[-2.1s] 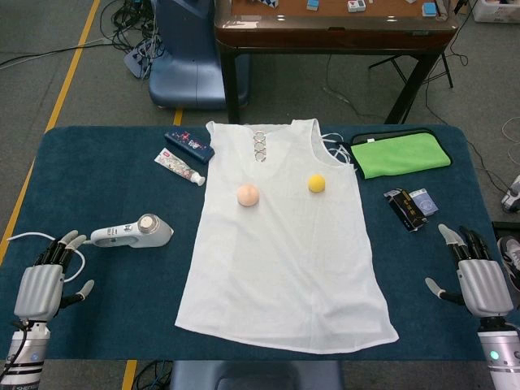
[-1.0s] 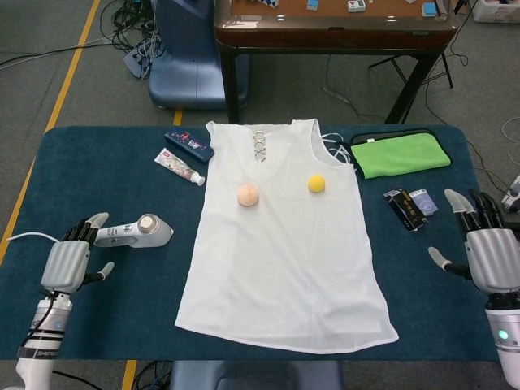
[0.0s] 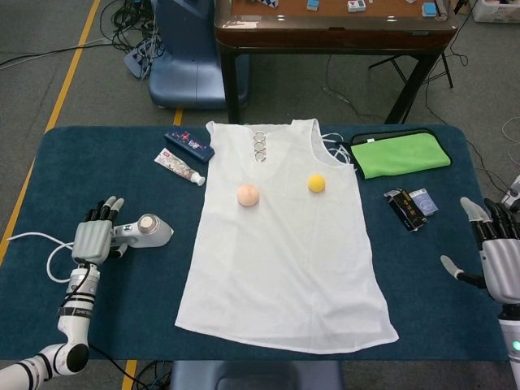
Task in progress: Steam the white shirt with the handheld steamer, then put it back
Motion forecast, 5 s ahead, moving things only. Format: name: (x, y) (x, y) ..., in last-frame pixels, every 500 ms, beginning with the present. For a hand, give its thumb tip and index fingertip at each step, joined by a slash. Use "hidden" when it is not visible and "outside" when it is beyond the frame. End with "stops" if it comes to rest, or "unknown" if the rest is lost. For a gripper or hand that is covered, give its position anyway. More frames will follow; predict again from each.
white handheld steamer: (135, 232) (135, 232) (135, 230) (136, 229) (140, 231) (150, 233) (174, 241) (203, 252) (225, 257) (231, 256) (230, 257)
left robot hand: (126, 245)/(123, 199) (125, 241)/(124, 199) (125, 237)/(125, 204) (127, 234)/(128, 214) (131, 234)/(131, 216) (139, 235)/(140, 217) (160, 243)/(164, 222) (187, 251)/(194, 230) (210, 256)/(218, 236) (217, 255)/(224, 236) (216, 256)/(224, 236)
right robot hand: (441, 256)/(461, 197) (444, 257)/(465, 199) (444, 258)/(465, 200) (444, 258)/(464, 200) (441, 260)/(459, 203) (423, 268)/(431, 214) (392, 285)/(379, 240) (366, 303)/(341, 263) (346, 313)/(326, 270) (339, 319)/(321, 270) (341, 294)/(318, 268)

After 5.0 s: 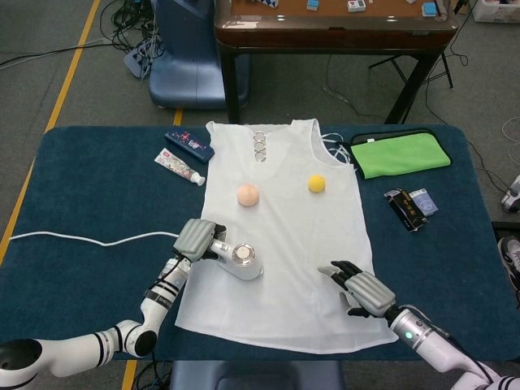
white handheld steamer: (230, 257) (232, 260) (240, 264) (245, 267) (238, 259) (233, 255) (243, 260) (230, 255) (240, 271) (245, 277) (232, 258)
left robot hand: (216, 256)/(224, 236) (219, 259)/(227, 240) (227, 262)/(235, 243) (232, 265)/(240, 246) (225, 258)/(233, 239) (221, 255)/(229, 236) (230, 260)/(239, 241) (218, 256)/(226, 238) (227, 271)/(237, 252) (233, 276)/(245, 258) (219, 258)/(230, 241)
right robot hand: (341, 294)/(318, 268) (341, 298)/(314, 271) (340, 299)/(314, 273) (342, 300)/(315, 273) (340, 301)/(313, 275) (337, 303)/(310, 277) (340, 304)/(313, 278) (344, 303)/(317, 276) stops

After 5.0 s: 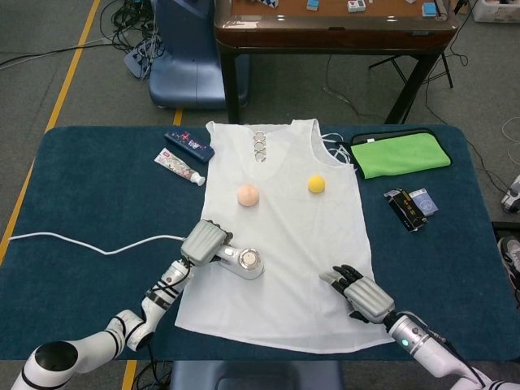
white handheld steamer: (232, 258) (219, 250) (217, 256) (240, 267) (227, 261) (207, 254) (188, 250) (159, 237) (140, 235) (148, 242) (148, 242)
left robot hand: (219, 258)/(230, 241) (206, 251)/(216, 232) (204, 258)/(213, 238) (227, 267)/(238, 249) (215, 262)/(225, 243) (194, 256)/(203, 237) (176, 253)/(185, 234) (146, 242)/(152, 220) (128, 241)/(131, 219) (135, 248)/(148, 220) (136, 249)/(145, 200)
right robot hand: (347, 302)/(319, 275) (347, 302)/(319, 275) (345, 302)/(318, 276) (347, 302)/(319, 276) (345, 302)/(318, 276) (344, 303)/(317, 276) (344, 302)/(317, 276) (337, 300)/(317, 270) (335, 310)/(317, 262) (339, 307)/(323, 258) (340, 305)/(324, 255)

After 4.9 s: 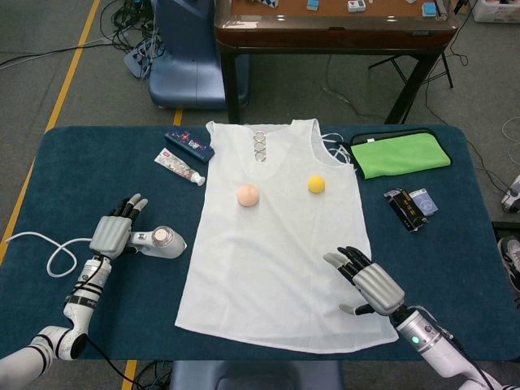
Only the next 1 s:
left robot hand: (136, 249)/(147, 200) (134, 251)/(137, 202) (122, 251)/(116, 197)
right robot hand: (340, 305)/(323, 256) (341, 302)/(327, 253) (358, 284)/(347, 238)

